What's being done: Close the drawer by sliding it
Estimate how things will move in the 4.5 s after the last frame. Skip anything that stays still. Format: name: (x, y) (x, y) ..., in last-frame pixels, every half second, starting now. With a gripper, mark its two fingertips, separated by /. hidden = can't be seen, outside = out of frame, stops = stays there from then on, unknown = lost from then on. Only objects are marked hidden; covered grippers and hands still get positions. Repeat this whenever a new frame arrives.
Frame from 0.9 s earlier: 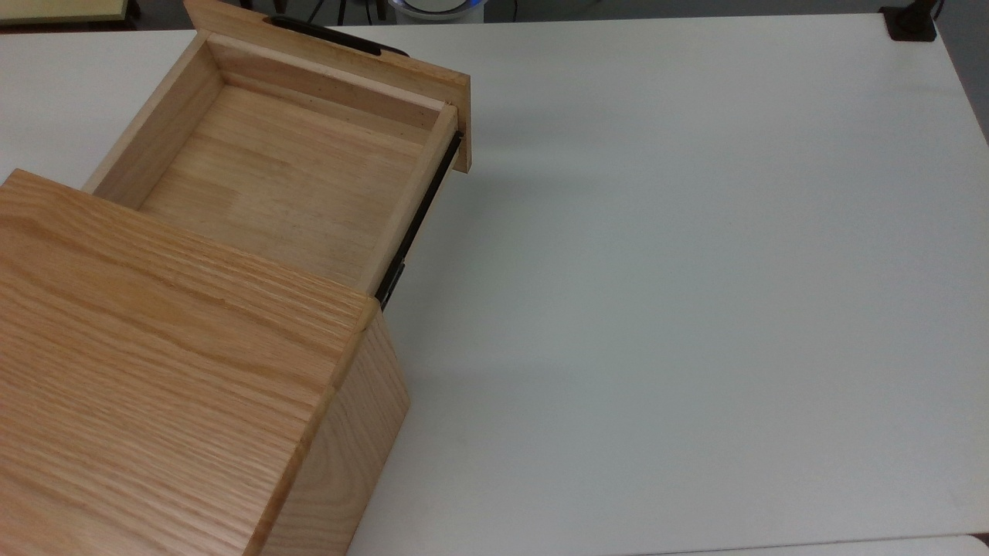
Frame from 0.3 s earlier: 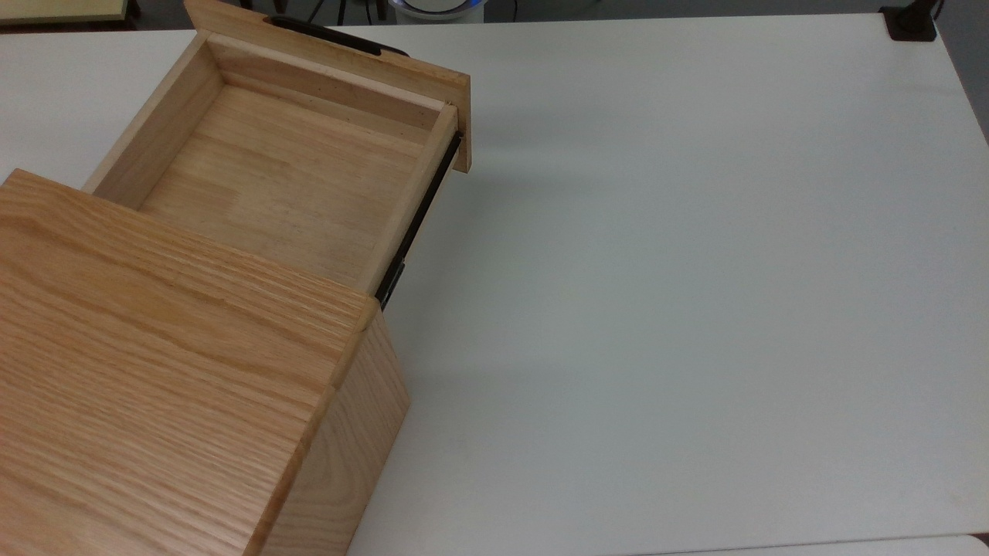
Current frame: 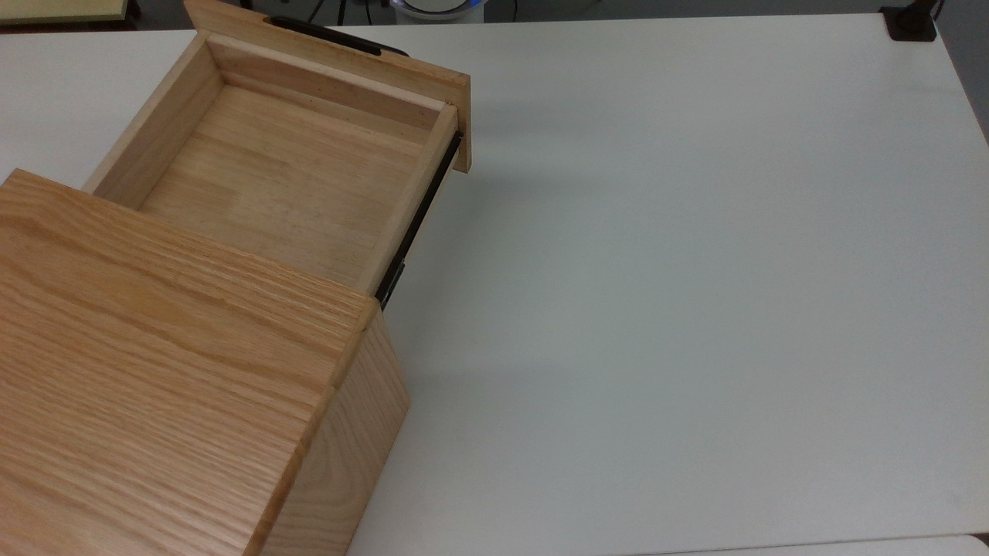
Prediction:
wooden drawer with black handle: (284, 158) (284, 158) (284, 158) (284, 158) (218, 258) (165, 338) (145, 368) stops
gripper: (296, 8)/(383, 13) outside outside (345, 51)/(347, 52) (303, 142)/(303, 143) (230, 246)/(231, 246) (221, 247)/(224, 250) (247, 82)/(308, 112) outside/(432, 14) (325, 22)/(410, 29)

